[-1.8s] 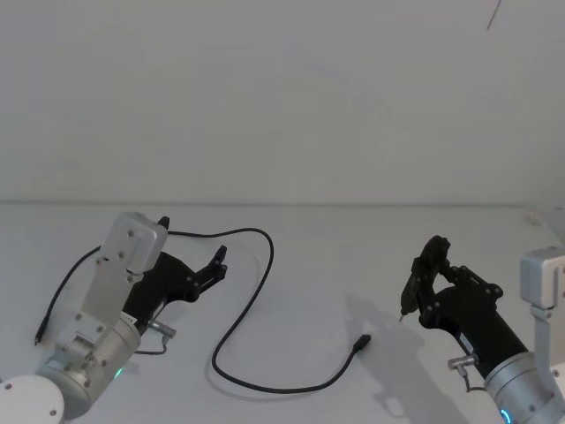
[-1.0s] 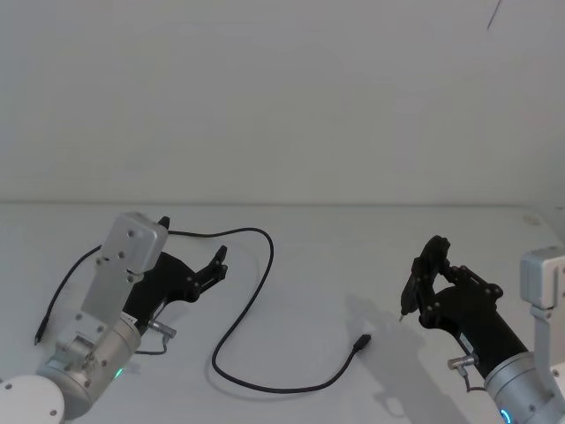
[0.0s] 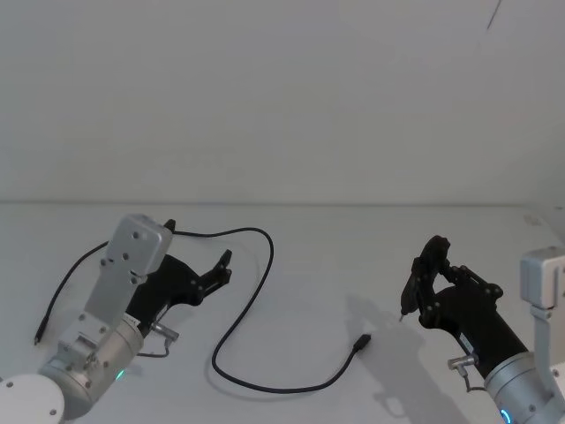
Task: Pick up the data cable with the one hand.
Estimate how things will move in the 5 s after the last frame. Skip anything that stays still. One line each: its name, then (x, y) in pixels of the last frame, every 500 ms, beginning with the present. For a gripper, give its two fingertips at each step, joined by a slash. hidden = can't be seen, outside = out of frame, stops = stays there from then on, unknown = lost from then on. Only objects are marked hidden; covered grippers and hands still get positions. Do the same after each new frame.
black data cable: (209, 304) (209, 304) (209, 304) (209, 304) (209, 302) (209, 300) (209, 299) (209, 299) (209, 302) (204, 301) (196, 295)
robot's left gripper: (177, 220)/(231, 252) (205, 240)/(253, 282) (237, 285)/(275, 341) (256, 345)/(286, 412) (260, 366)/outside (259, 362)/outside (258, 355)/(292, 415) (271, 348)/(302, 408) (284, 350)/(311, 405) (294, 363)/(307, 391) (297, 375)/(299, 380)

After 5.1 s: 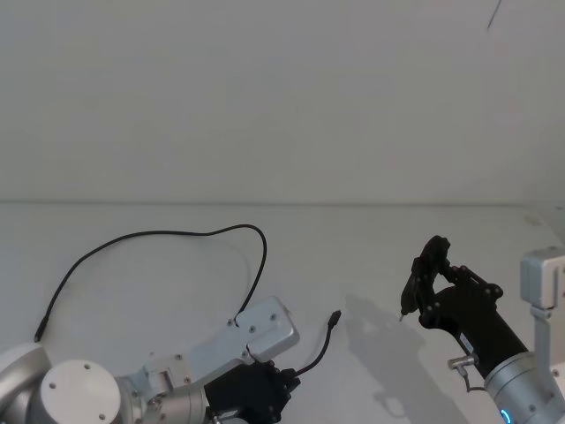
black data cable: (196, 295) (199, 299) (208, 305) (215, 309) stops
black screwdriver: (422, 277) (419, 275) (411, 269) (404, 269) (409, 275) (415, 280) (420, 287) (422, 290) (423, 284) (421, 282) (419, 282)
robot's left gripper: (297, 375)/(299, 379) (303, 379)/(305, 384) (317, 389)/(319, 394) (323, 395)/(324, 400) stops
robot's right gripper: (419, 258)/(436, 254) (416, 256)/(433, 252) (407, 248)/(424, 241) (400, 251)/(416, 243) (407, 258)/(423, 250) (410, 260)/(426, 252) (416, 267)/(432, 260) (418, 270)/(433, 263) (419, 267)/(434, 260) (417, 266)/(433, 258) (416, 264)/(431, 256)

